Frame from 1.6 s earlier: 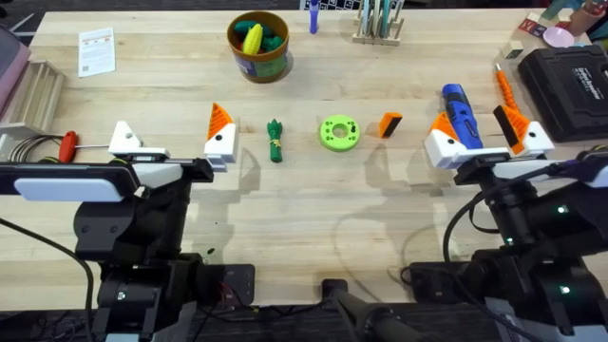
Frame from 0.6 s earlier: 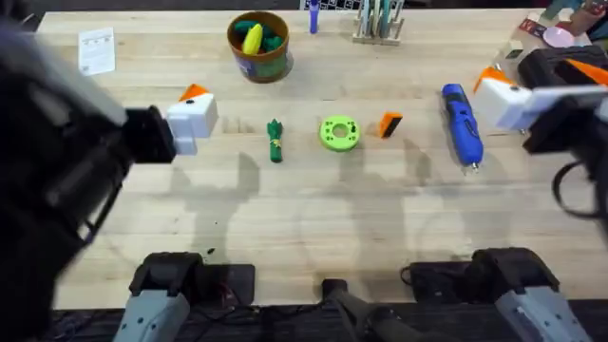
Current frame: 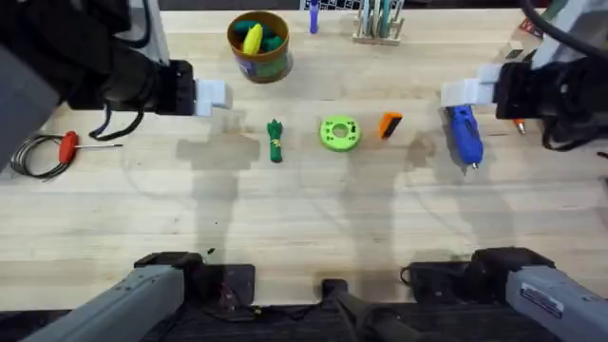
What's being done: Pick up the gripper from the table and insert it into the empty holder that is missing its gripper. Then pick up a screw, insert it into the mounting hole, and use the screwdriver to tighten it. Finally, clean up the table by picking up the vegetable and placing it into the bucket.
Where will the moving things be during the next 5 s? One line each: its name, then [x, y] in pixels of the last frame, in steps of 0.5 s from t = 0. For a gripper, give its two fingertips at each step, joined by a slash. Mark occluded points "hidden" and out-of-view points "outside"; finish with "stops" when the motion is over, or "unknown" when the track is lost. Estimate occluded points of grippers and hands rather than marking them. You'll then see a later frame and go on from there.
green toy asparagus bundle: [275, 141] [275, 141] [275, 141] [267, 140] [261, 140] stops
left gripper: [133, 101]/[226, 99] [175, 114]/[259, 119] [217, 128]/[293, 139] [233, 132]/[277, 142] [243, 132]/[262, 142] [224, 118]/[246, 124] [205, 105]/[231, 106] [171, 106]/[258, 108] [150, 102]/[263, 102] [140, 95]/[254, 90] [115, 87]/[224, 74]

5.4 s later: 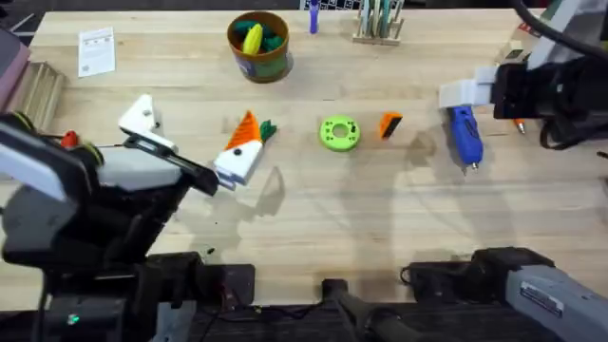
left gripper: [147, 95]/[250, 110] [169, 88]/[275, 125] [211, 108]/[295, 160] [241, 132]/[306, 191] [249, 138]/[310, 200] stops
right gripper: [447, 99]/[519, 99] [447, 99]/[519, 99] [447, 99]/[519, 99] [447, 99]/[519, 99] [447, 99]/[519, 99] [447, 99]/[519, 99] [443, 101]/[515, 101] [419, 111]/[485, 107] [371, 116]/[423, 108] [368, 120]/[415, 121] [370, 124]/[412, 123]

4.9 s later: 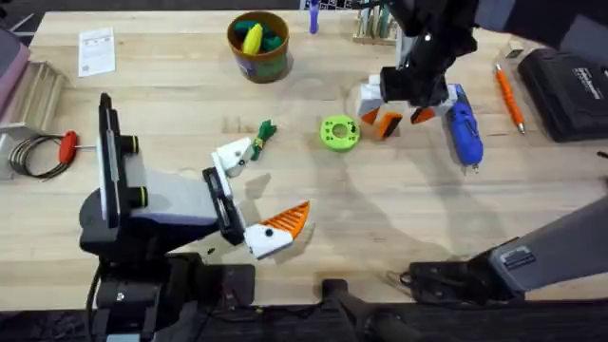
orange gripper finger with black pad: [389, 124] [389, 124] [389, 124] [392, 111] [396, 62] [359, 75] [323, 88] [309, 128] [292, 155] [277, 160] [271, 157]
right gripper: [369, 123]/[412, 123] [373, 124]/[412, 123] [382, 124]/[405, 125] [389, 110]/[398, 114] [389, 59]/[397, 70] [358, 74]/[364, 84] [327, 89]/[332, 98] [314, 126]/[319, 134] [300, 150]/[305, 159] [286, 154]/[292, 163] [280, 151]/[286, 160]

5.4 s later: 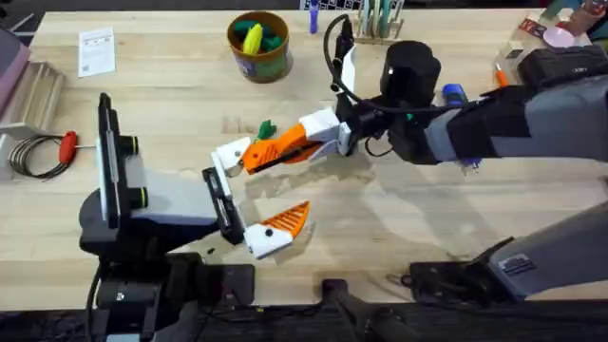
orange gripper finger with black pad: [266, 155] [261, 152] [260, 152] [257, 155] [253, 154] [250, 152] [247, 151] [250, 153] [255, 156] stops
left gripper: [249, 138]/[309, 200] [243, 135]/[306, 194] [243, 135]/[306, 195] [246, 137]/[308, 198] [244, 135]/[307, 195] [242, 134]/[306, 193] [240, 133]/[305, 191] [259, 139]/[306, 195] [286, 149]/[309, 200] stops
right gripper: [275, 148]/[281, 159] [270, 146]/[276, 158] [268, 146]/[274, 158] [263, 148]/[270, 160] [259, 146]/[265, 158] [254, 144]/[261, 156] [250, 142]/[258, 155] [244, 138]/[263, 155] [252, 120]/[279, 142] [295, 86]/[321, 105] [356, 97]/[404, 89]

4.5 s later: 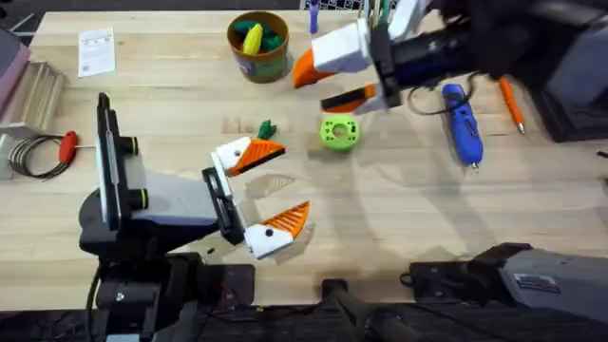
small black screw: [352, 128] [352, 128] [352, 128] [352, 128] [352, 128] hidden hidden hidden [353, 129] [357, 105] [348, 48]
right gripper: [295, 86]/[321, 105] [356, 97]/[404, 89] [360, 113]/[404, 99] [349, 121]/[382, 106] [342, 132]/[373, 116] [343, 137]/[370, 122] [344, 137]/[365, 123] [348, 133]/[359, 126] [351, 130]/[357, 127] [354, 103]/[360, 101] [345, 46]/[351, 44]

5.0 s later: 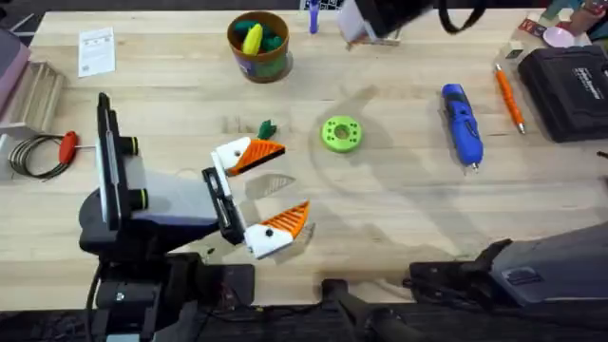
right gripper: [345, 46]/[351, 44] [268, 63]/[274, 61] [230, 131]/[236, 129] [231, 144]/[237, 142] [233, 154]/[238, 152] stops

